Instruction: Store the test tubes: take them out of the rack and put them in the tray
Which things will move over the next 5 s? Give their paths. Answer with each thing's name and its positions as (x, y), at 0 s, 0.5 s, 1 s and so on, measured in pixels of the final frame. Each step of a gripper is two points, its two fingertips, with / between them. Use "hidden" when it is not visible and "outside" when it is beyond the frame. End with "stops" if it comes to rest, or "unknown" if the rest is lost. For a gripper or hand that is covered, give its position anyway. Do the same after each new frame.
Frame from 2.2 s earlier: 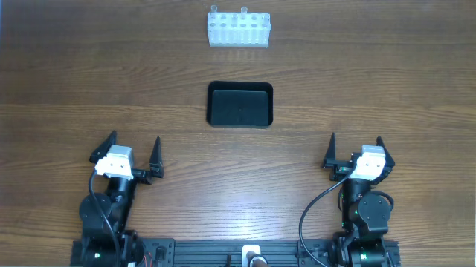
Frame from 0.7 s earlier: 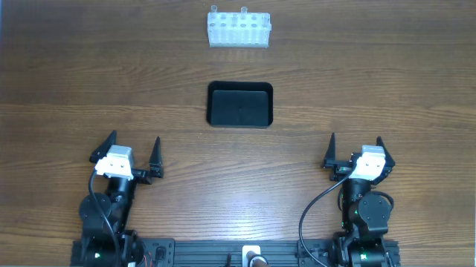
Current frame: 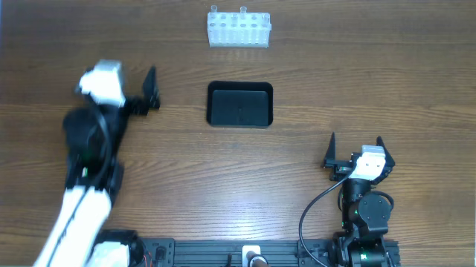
clear test tube: (214, 20) (214, 20) (214, 20) hidden hidden hidden hidden hidden hidden (225, 58) (222, 75)
left gripper: (101, 63)/(153, 66) (147, 9)/(198, 13) (181, 0)/(219, 1) (198, 3)/(226, 4) (207, 8)/(222, 9) (211, 10)/(220, 11) (213, 10)/(219, 11) (213, 10)/(219, 11) (206, 4)/(212, 4) (213, 29)/(220, 30) (220, 65)/(227, 67)

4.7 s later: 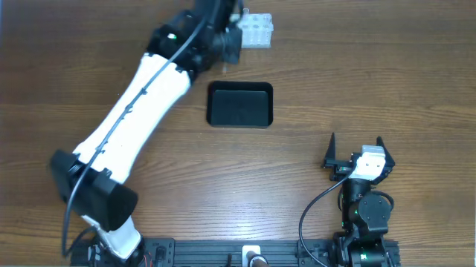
clear test tube: (225, 58) (221, 87) (218, 106) (217, 108) (220, 108) stops
left gripper: (222, 49)/(229, 50) (218, 76)/(225, 77) (216, 93)/(223, 95) (214, 95)/(224, 97) (218, 47)/(240, 51) (222, 23)/(250, 27) (223, 17)/(249, 22) (228, 19)/(245, 22) (233, 21)/(239, 22) (233, 20)/(239, 22) (229, 24)/(236, 26)

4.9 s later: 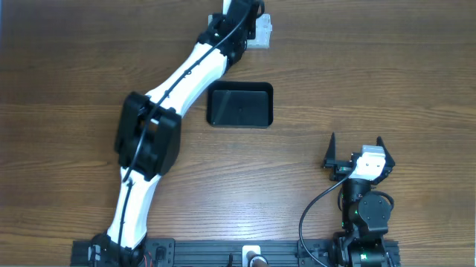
clear test tube: hidden hidden (214, 92) (218, 99) (221, 104) (223, 106) stops
left gripper: (231, 18)/(238, 19) (221, 51)/(228, 52) (213, 78)/(220, 80) (216, 85)/(223, 87) (197, 73)/(215, 74) (146, 32)/(189, 34) (94, 46)/(150, 47) (92, 100)/(142, 100) (101, 128)/(145, 129) (104, 133)/(147, 133) (104, 133)/(147, 133)

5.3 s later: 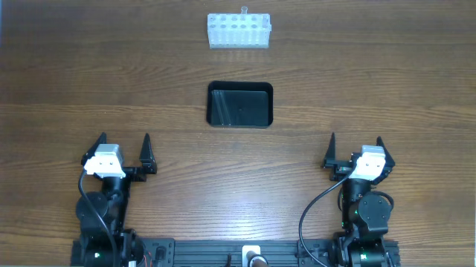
right gripper: (333, 132)/(379, 136) (334, 127)/(380, 131) (298, 97)/(344, 97) (236, 54)/(283, 46) (227, 38)/(272, 32) (219, 22)/(261, 18) (224, 15)/(254, 13) (237, 14)/(249, 13) (241, 13)/(248, 13) (247, 9)/(254, 9) (255, 4)/(262, 4)

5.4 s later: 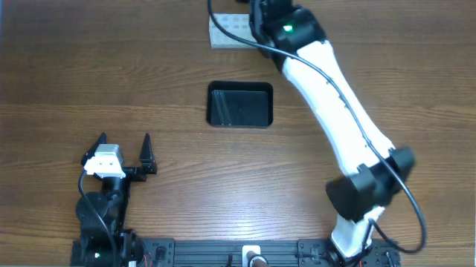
clear test tube: hidden (248, 83) (240, 96) (239, 104) stops
right gripper: (260, 0)/(268, 0) (245, 73)/(251, 72) (238, 85)/(245, 84) (237, 91)/(244, 91) (236, 68)/(255, 66) (234, 25)/(275, 21) (244, 10)/(289, 6) (251, 18)/(286, 15) (260, 20)/(277, 19) (264, 20)/(272, 19) (268, 11)/(274, 10)

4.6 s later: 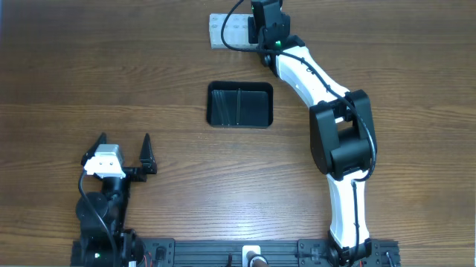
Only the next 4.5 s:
clear test tube: hidden hidden hidden (247, 105) (245, 107) (244, 108) (246, 108) (248, 108) (252, 109) (256, 109)
right gripper: (265, 20)/(271, 19) (269, 9)/(275, 8) (256, 51)/(263, 50) (244, 93)/(251, 92) (238, 94)/(257, 92) (247, 79)/(282, 75) (311, 31)/(368, 30) (337, 106)/(387, 110) (335, 117)/(383, 121) (333, 128)/(379, 132)

